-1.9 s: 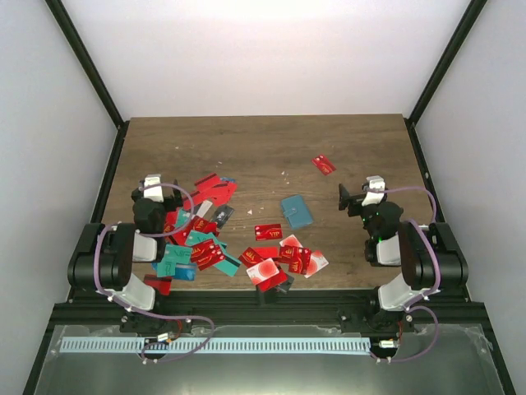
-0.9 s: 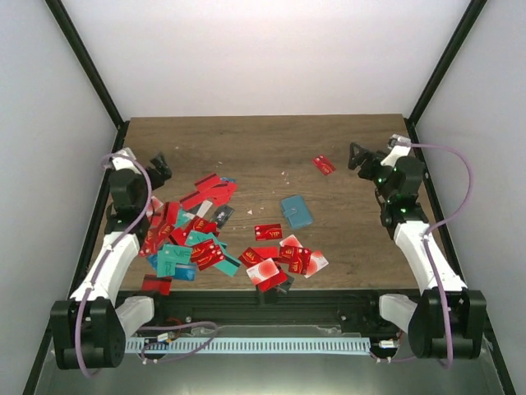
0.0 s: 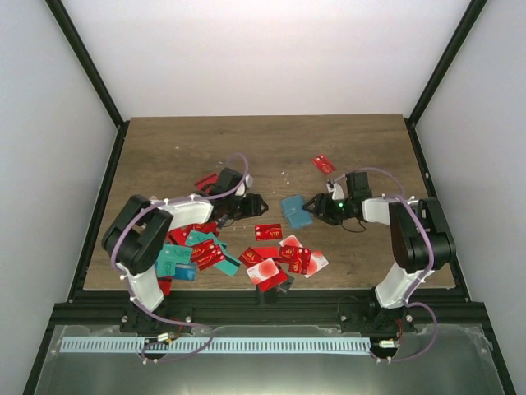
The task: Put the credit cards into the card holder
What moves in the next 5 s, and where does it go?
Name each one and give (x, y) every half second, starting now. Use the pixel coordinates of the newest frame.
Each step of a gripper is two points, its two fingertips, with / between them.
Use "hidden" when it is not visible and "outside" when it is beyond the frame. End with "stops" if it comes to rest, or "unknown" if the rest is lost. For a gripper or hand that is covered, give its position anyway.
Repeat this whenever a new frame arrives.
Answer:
blue card holder: (297, 211) (293, 211) (290, 211) (285, 200) (280, 191) (277, 189) (281, 188) (284, 188) (286, 192) (291, 185) (295, 184)
robot's left gripper: (254, 211)/(268, 208) (277, 211)/(286, 210) (274, 213)/(284, 212) (262, 201)/(276, 199) (269, 195)/(279, 196) (276, 194)/(277, 195) (280, 194)/(281, 195) (283, 194)/(283, 195) (285, 199)/(284, 200) (277, 191)/(282, 201) (240, 176)/(264, 185)
robot's right gripper: (303, 208)/(313, 215) (301, 215)/(304, 218) (300, 218)/(300, 218) (297, 206)/(297, 206) (291, 199)/(291, 200) (289, 196)/(289, 196) (286, 188)/(293, 187) (292, 200)/(290, 194) (294, 201)/(293, 198) (293, 190)/(294, 190) (298, 192)/(299, 192)

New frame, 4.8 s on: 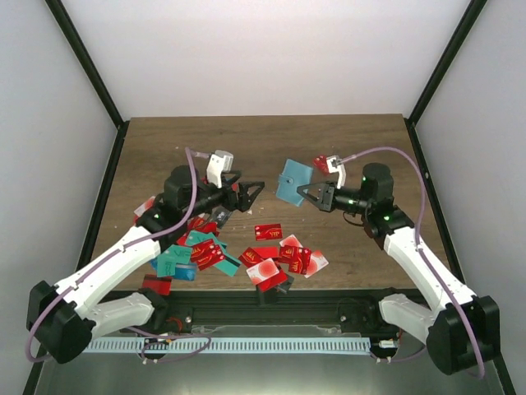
blue card holder: (294, 182) (295, 187) (294, 191) (292, 193) (290, 194) (290, 194) (289, 196) (286, 199) (284, 201) (278, 206) (274, 211)
robot's left gripper: (243, 173)/(265, 185) (248, 181)/(271, 189) (270, 188)/(291, 198) (268, 189)/(289, 198) (268, 188)/(288, 196) (258, 183)/(279, 191) (234, 183)/(255, 188) (262, 197)/(277, 203) (271, 197)/(273, 197) (264, 205)/(264, 205) (267, 204)/(267, 204)
robot's right gripper: (298, 189)/(298, 189) (300, 195)/(300, 195) (295, 198)/(296, 198) (294, 198)/(295, 198) (292, 201)/(293, 201) (292, 201)/(293, 201) (293, 201)/(294, 201) (289, 205)/(290, 205) (288, 205)/(288, 205) (280, 213)/(285, 215) (278, 208)/(293, 211)

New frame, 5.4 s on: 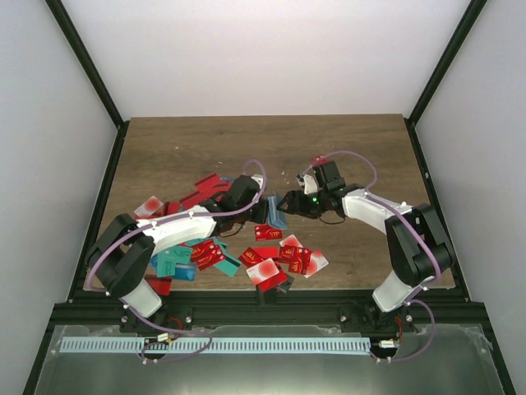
robot's left gripper: (267, 206)/(268, 206) (267, 206)/(268, 206) (258, 201)/(258, 202) (237, 204)/(246, 205) (250, 192)/(261, 194) (268, 202)/(279, 205) (267, 213)/(269, 213) (262, 213)/(264, 214) (263, 214)/(265, 215) (266, 211)/(271, 212) (275, 208)/(280, 209)
robot's right gripper: (277, 208)/(291, 211) (277, 213)/(289, 213) (292, 210)/(293, 210) (292, 214)/(292, 214) (290, 215)/(290, 215) (289, 211)/(290, 211) (291, 216)/(292, 216) (292, 217)/(295, 217) (287, 212)/(298, 213) (284, 200)/(299, 201) (282, 207)/(297, 207)

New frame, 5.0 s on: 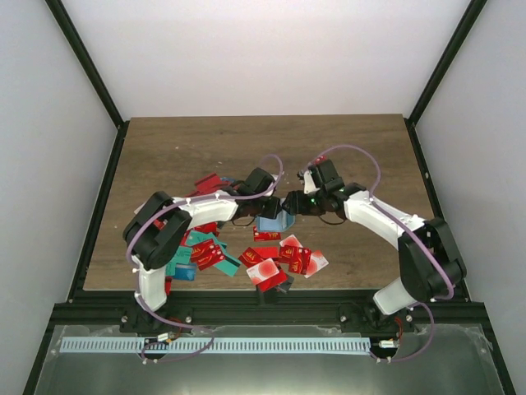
black card with stripe: (267, 293) (267, 293) (267, 293) (267, 293) (267, 293) (267, 292) (268, 291) (267, 288) (275, 282) (279, 257) (279, 225)
white card with red circle: (263, 272) (263, 272) (263, 272) (263, 272) (263, 272) (263, 271) (262, 269) (260, 264) (249, 258) (242, 256) (242, 255)
red card with black stripe: (271, 279) (271, 279) (271, 279) (271, 279) (271, 279) (271, 278) (270, 276) (267, 271) (261, 264) stops
black card with lettering: (280, 281) (280, 281) (280, 281) (280, 281) (280, 281) (279, 278) (276, 272) (274, 268) (272, 264) stops
robot's left gripper: (275, 208)/(280, 209) (282, 208)/(287, 209) (267, 208)/(281, 211) (260, 245)/(271, 248) (258, 281)/(262, 284) (252, 289)/(256, 291) (252, 294)/(255, 296) (253, 295)/(257, 296) (246, 265)/(252, 267) (253, 228)/(260, 230) (254, 205)/(267, 207)
robot's right gripper: (282, 207)/(297, 207) (288, 210)/(303, 210) (284, 241)/(295, 242) (280, 290)/(290, 291) (278, 300)/(287, 302) (274, 297)/(282, 299) (271, 296)/(276, 298) (272, 297)/(272, 297) (279, 292)/(279, 292) (287, 261)/(287, 261) (286, 232)/(286, 232)

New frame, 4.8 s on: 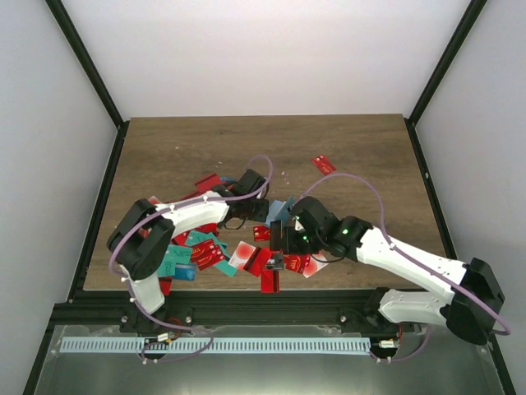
black card with stripe: (277, 235) (281, 212) (272, 203) (274, 201) (275, 199) (274, 197) (273, 195) (273, 194) (274, 194) (293, 193) (299, 198)
robot's left gripper: (256, 210)/(268, 212) (250, 195)/(262, 196) (268, 200)/(271, 204) (262, 193)/(267, 198) (261, 194)/(263, 200) (262, 195)/(263, 201) (272, 203)/(272, 203) (272, 202)/(272, 202) (272, 201)/(272, 202) (265, 185)/(277, 188) (255, 205)/(268, 208)
robot's right gripper: (280, 244)/(280, 244) (285, 222)/(285, 222) (280, 215)/(280, 215) (283, 213)/(283, 213) (283, 211)/(283, 211) (282, 210)/(282, 210) (280, 209)/(281, 207) (276, 202)/(277, 200) (275, 198)/(275, 198) (295, 196)/(295, 196) (302, 203)/(302, 203)

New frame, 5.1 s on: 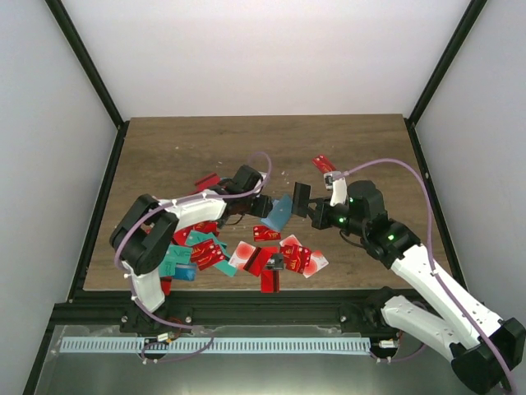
black card with stripe: (301, 200) (292, 204) (282, 207) (286, 209) (293, 209) (298, 208) (289, 203) (280, 200) (282, 201) (280, 201) (270, 204)
robot's left gripper: (258, 204)/(272, 207) (265, 204)/(265, 205) (265, 194)/(266, 194) (264, 197)/(265, 197) (258, 202)/(258, 202) (251, 208)/(251, 208) (249, 210)/(250, 211) (247, 211)/(252, 212) (251, 205)/(259, 206) (259, 211)/(262, 212) (260, 212)/(262, 212)
robot's right gripper: (302, 203)/(302, 203) (302, 204)/(302, 204) (286, 214)/(286, 214) (286, 212)/(286, 212) (298, 212)/(298, 212) (299, 211)/(299, 211) (287, 204)/(287, 204) (280, 202)/(280, 202) (282, 203)/(282, 203) (280, 204)/(280, 204) (268, 207)/(268, 207)

